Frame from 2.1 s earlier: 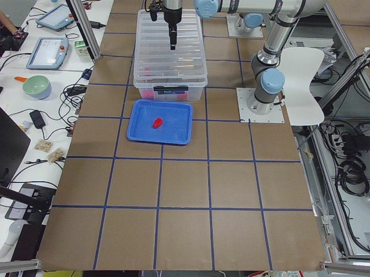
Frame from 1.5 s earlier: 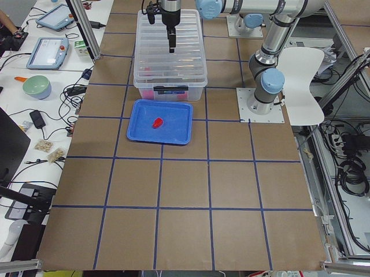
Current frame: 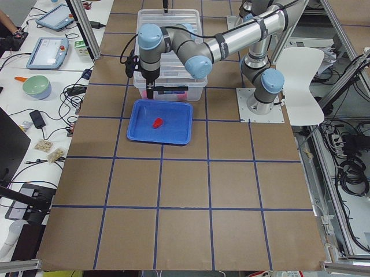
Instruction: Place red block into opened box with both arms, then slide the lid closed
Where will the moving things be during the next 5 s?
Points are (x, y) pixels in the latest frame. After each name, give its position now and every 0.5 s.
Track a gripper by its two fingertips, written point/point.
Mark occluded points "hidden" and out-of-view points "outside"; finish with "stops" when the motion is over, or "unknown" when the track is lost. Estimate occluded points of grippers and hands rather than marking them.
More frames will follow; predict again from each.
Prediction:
red block: (157, 123) (157, 123) (157, 123) (157, 123) (157, 123) (157, 123) (157, 106) (160, 73) (164, 64) (167, 72) (167, 82)
clear plastic box lid: (170, 46) (170, 41) (170, 36) (170, 30) (169, 24) stops
robot's left gripper: (151, 97)/(152, 81) (145, 118)/(146, 102) (151, 126)/(148, 112) (156, 128)/(151, 115) (159, 131)/(154, 118) (158, 128)/(155, 123) (152, 119)/(150, 114) (153, 75)/(152, 70) (163, 67)/(163, 63) (166, 77)/(166, 72) (167, 79)/(167, 73)
robot's right gripper: (168, 14)/(169, 6) (167, 12)/(168, 5) (167, 8)/(168, 1) (167, 5)/outside (168, 1)/outside outside outside outside outside stops

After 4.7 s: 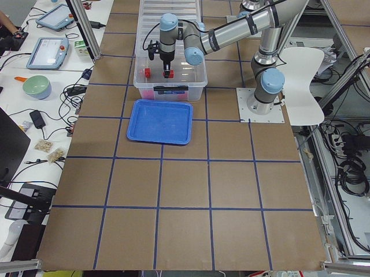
red block: (168, 74) (166, 87) (165, 96) stops
clear plastic box lid: (169, 23) (169, 23) (169, 23) (169, 23) (169, 23) (169, 23) (169, 23) (169, 24) (169, 25) (170, 29) (170, 36)
robot's left gripper: (167, 78)/(167, 74) (166, 79)/(165, 70) (158, 67)/(158, 55) (161, 53)/(161, 42) (163, 49)/(164, 39) (164, 49)/(164, 38) (168, 51)/(168, 39) stops
robot's right gripper: outside outside outside outside outside outside outside outside outside (176, 2)/outside (175, 7)/(177, 0)

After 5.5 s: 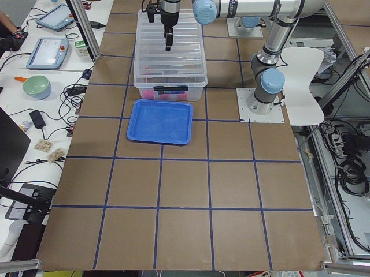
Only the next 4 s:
robot's right gripper: (175, 10)/(177, 3) (175, 12)/(177, 5) (175, 12)/(177, 5) (175, 12)/(177, 5) (174, 10)/(175, 3) outside outside outside outside

